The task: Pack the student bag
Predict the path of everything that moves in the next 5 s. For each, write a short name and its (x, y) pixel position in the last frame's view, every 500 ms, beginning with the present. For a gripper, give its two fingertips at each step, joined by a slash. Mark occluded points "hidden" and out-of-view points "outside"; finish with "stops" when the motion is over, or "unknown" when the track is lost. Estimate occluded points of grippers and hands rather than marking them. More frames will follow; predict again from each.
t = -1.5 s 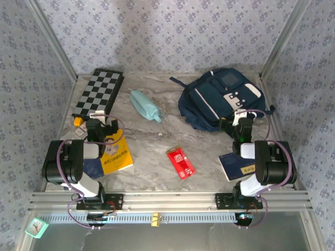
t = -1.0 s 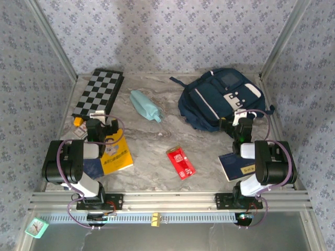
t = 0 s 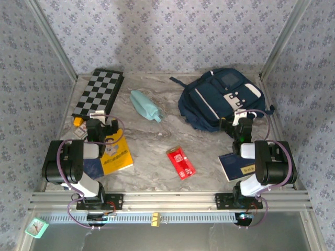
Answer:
navy backpack: (221, 99) (221, 99) (221, 99) (221, 99) (221, 99) (221, 99) (221, 99) (209, 106) (196, 113) (189, 118) (190, 116)
light blue pencil case: (145, 106) (145, 106) (145, 106) (145, 106) (145, 106) (145, 106) (145, 106) (143, 107) (140, 109) stops
robot's left gripper: (95, 121)/(113, 120) (95, 121)/(113, 120) (93, 117)/(112, 116) (93, 116)/(109, 109) (117, 129)/(132, 124) (142, 133)/(158, 132) (151, 132)/(167, 132) (143, 132)/(160, 132) (133, 133)/(151, 131) (147, 137)/(163, 135) (168, 144)/(184, 141)
robot's right gripper: (224, 118)/(242, 119) (224, 118)/(242, 119) (228, 112)/(247, 114) (239, 112)/(253, 123) (222, 125)/(233, 138) (217, 123)/(224, 137) (216, 123)/(218, 129) (206, 122)/(206, 123) (201, 134)/(201, 134) (215, 130)/(225, 135) (218, 117)/(227, 124)

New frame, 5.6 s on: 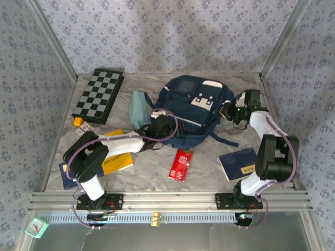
navy backpack: (192, 111) (198, 106) (194, 107) (193, 109) (193, 109) (193, 108) (193, 108) (194, 107) (193, 108) (196, 105) (196, 105)
robot's left gripper: (164, 129)/(180, 126) (156, 107)/(173, 106) (184, 139)/(196, 145) (203, 138)/(213, 143) (203, 130)/(211, 134) (204, 126)/(207, 127) (205, 128)/(206, 128) (201, 129)/(201, 129) (203, 128)/(208, 130) (204, 122)/(208, 123) (204, 124)/(204, 124)
robot's right gripper: (221, 112)/(221, 112) (218, 116)/(219, 116) (217, 118)/(217, 118) (216, 121)/(216, 121) stops

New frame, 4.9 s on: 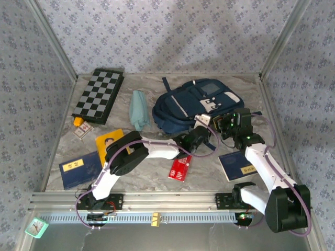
navy backpack: (196, 105) (197, 105) (197, 106) (196, 106) (196, 105) (198, 106) (200, 103) stops
robot's left gripper: (205, 124)/(205, 124) (201, 126)/(201, 126) (203, 127)/(208, 129) (205, 123)/(209, 124) (206, 122)/(207, 122) (200, 125)/(201, 125) (190, 131)/(191, 131) (200, 130)/(201, 130) (198, 132)/(198, 133) (197, 138)/(201, 140) (197, 135)/(204, 137)
robot's right gripper: (214, 120)/(214, 120) (217, 121)/(217, 121) (215, 121)/(215, 122) (213, 121)/(213, 121) (213, 120)/(213, 120) (219, 120)/(219, 120) (225, 114)/(225, 115) (228, 108)/(229, 114) (218, 120)/(222, 131) (211, 125)/(214, 134) (210, 125)/(211, 128)

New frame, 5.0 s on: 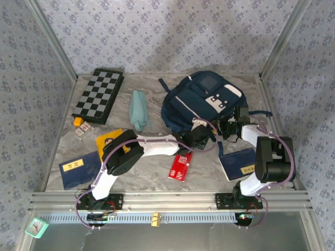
navy backpack: (203, 102) (203, 101) (203, 100) (201, 102) (200, 102) (201, 101) (199, 101) (193, 103) (188, 107) (188, 106) (190, 108)
robot's left gripper: (197, 135)/(204, 137) (197, 131)/(203, 132) (197, 128)/(198, 129) (194, 130)/(195, 130) (188, 130)/(189, 131) (188, 128)/(189, 129) (184, 129)/(184, 129) (194, 134)/(195, 134) (198, 135)/(199, 135) (198, 135)/(199, 135) (181, 135)/(181, 135)
robot's right gripper: (211, 125)/(211, 128) (210, 124)/(211, 125) (210, 123)/(210, 123) (210, 124)/(210, 124) (210, 124)/(210, 125) (209, 123)/(209, 123) (213, 122)/(213, 123) (213, 106)/(217, 113) (206, 122)/(212, 132) (208, 126)/(208, 126) (218, 122)/(218, 122)

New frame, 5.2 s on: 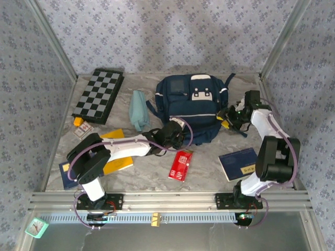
navy backpack: (191, 109) (191, 109) (191, 109) (192, 109) (194, 108) (197, 107) (198, 105) (195, 105) stops
robot's left gripper: (181, 137)/(181, 137) (183, 137)/(183, 137) (183, 137)/(184, 137) (184, 136)/(184, 136) (172, 128)/(172, 128) (162, 121)/(162, 121) (162, 109)/(162, 109) (156, 112)/(161, 112) (130, 127)/(139, 126) (100, 152)/(112, 144) (97, 158)/(107, 148)
robot's right gripper: (218, 118)/(222, 123) (202, 127)/(209, 137) (195, 126)/(199, 135) (198, 130)/(199, 131) (208, 126)/(208, 126) (214, 125)/(214, 125) (212, 121)/(212, 122) (206, 119)/(211, 125) (189, 132)/(200, 136) (148, 149)/(159, 148) (129, 153)/(138, 152)

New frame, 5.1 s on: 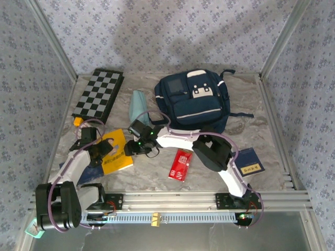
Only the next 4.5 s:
yellow book: (114, 152) (115, 151) (115, 150) (115, 150) (127, 143) (141, 135) (155, 128) (163, 125) (167, 124) (168, 124)
robot's left gripper: (97, 159)/(108, 149) (99, 157)/(109, 147) (99, 157)/(109, 147) (99, 157)/(109, 147) (101, 156)/(111, 146) (100, 143)/(110, 132) (116, 132)/(125, 123) (143, 137)/(151, 127) (155, 135)/(162, 124) (159, 132)/(163, 124)
robot's right gripper: (128, 153)/(137, 152) (121, 152)/(131, 151) (121, 151)/(130, 150) (122, 148)/(127, 148) (126, 148)/(126, 148) (137, 140)/(137, 140) (164, 117)/(164, 117) (173, 115)/(174, 115) (174, 115)/(174, 115) (179, 119)/(179, 119)

